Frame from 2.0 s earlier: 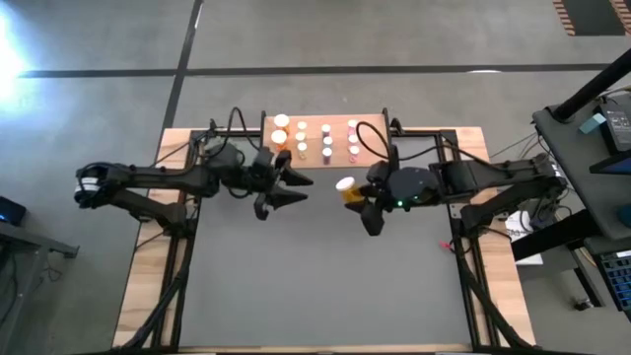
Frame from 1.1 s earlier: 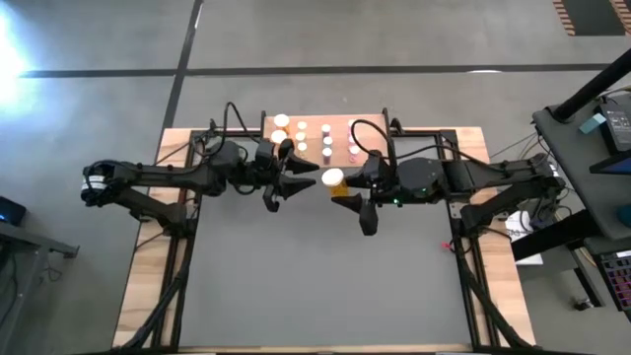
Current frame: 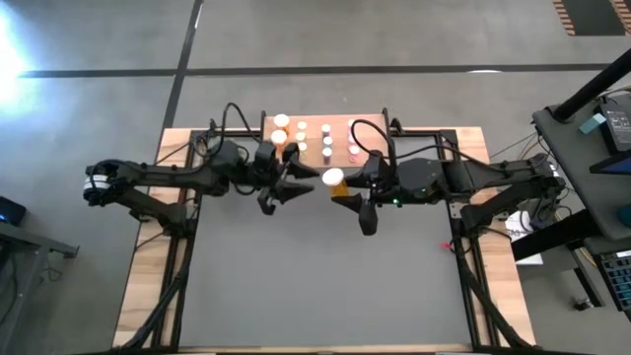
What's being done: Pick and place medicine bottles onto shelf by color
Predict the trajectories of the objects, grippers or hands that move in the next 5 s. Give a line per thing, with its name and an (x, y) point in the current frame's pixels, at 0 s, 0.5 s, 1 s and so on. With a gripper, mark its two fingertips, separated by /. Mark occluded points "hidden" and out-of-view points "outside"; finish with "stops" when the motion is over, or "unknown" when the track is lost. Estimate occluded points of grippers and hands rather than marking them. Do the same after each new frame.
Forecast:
orange medicine bottle with white cap: (335, 183) (335, 184) (335, 184) (334, 184) (332, 184) (326, 185) (325, 185) (326, 184) (327, 184) (327, 184) (323, 159)
robot's left gripper: (319, 173)/(314, 185) (321, 172)/(317, 184) (331, 177)/(326, 191) (333, 168)/(325, 189) (333, 168)/(325, 189) (333, 171)/(325, 191) (333, 173)/(324, 192) (332, 178)/(325, 191) (331, 178)/(326, 189) (331, 177)/(326, 189) (325, 153)/(325, 163)
robot's right gripper: (335, 196)/(338, 182) (335, 196)/(338, 182) (333, 197)/(336, 183) (331, 198)/(334, 184) (329, 196)/(332, 182) (318, 199)/(322, 186) (318, 199)/(321, 185) (319, 200)/(323, 186) (327, 197)/(331, 185) (333, 201)/(338, 183) (379, 177)/(390, 160)

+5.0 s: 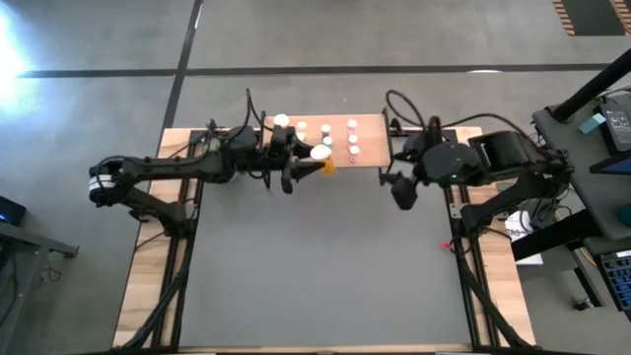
orange medicine bottle with white cap: (323, 159) (299, 156) (281, 154) stops
robot's left gripper: (325, 153)/(325, 163) (286, 143)/(293, 151) (280, 151)/(287, 157) (279, 152)/(289, 157) (286, 148)/(295, 155) (281, 150)/(291, 155) stops
robot's right gripper: (379, 177)/(390, 160) (409, 154)/(423, 139) (400, 160)/(410, 145) (403, 168)/(410, 152) (398, 186)/(401, 169) (388, 196)/(391, 181) (386, 201)/(388, 187) (387, 203)/(389, 191) stops

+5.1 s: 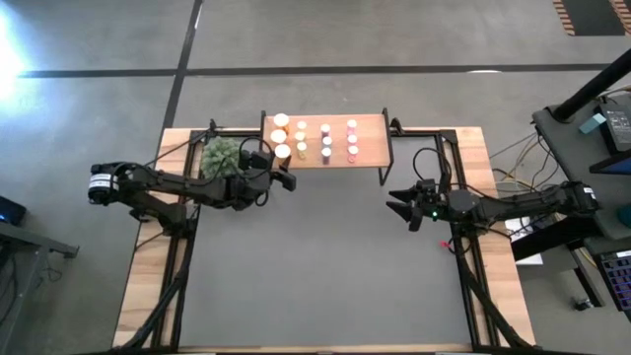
robot's left gripper: (279, 153)/(289, 158) (279, 152)/(289, 157) (279, 152)/(290, 157) (278, 152)/(292, 158) (275, 148)/(292, 155) (275, 148)/(292, 155) (265, 137)/(280, 150) (237, 139)/(251, 153) (237, 153)/(248, 165) (240, 161)/(250, 173) (243, 165)/(253, 178)

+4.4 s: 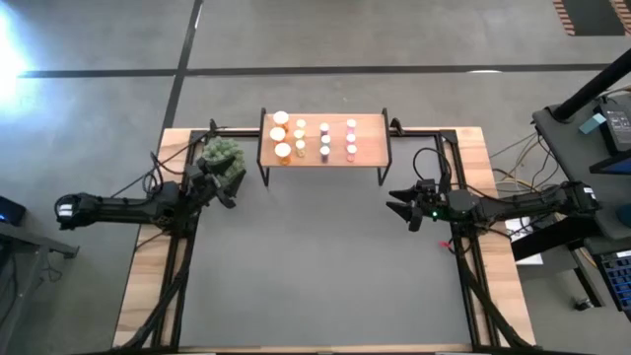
robot's left gripper: (239, 159)/(249, 172) (242, 164)/(252, 177) (244, 167)/(255, 180) (246, 169)/(256, 181) (248, 171)/(259, 185) (251, 176)/(262, 189) (253, 181)/(264, 195) (252, 186)/(262, 200) (250, 189)/(260, 204) (252, 189)/(261, 204) (255, 184)/(265, 198)
robot's right gripper: (386, 203)/(388, 193) (386, 203)/(388, 193) (386, 203)/(388, 193) (386, 203)/(388, 193) (386, 203)/(388, 193) (389, 200)/(391, 191) (400, 193)/(399, 184) stops

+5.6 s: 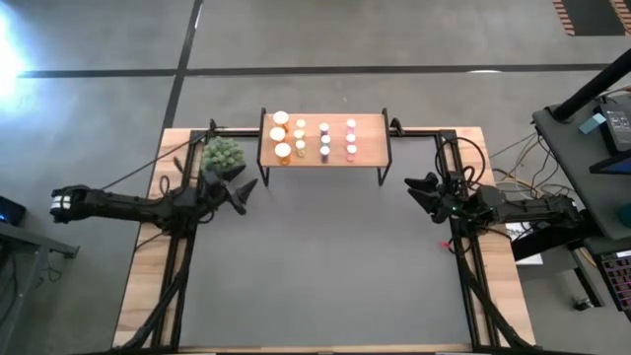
robot's left gripper: (247, 167)/(258, 180) (227, 154)/(234, 166) (215, 149)/(219, 159) stops

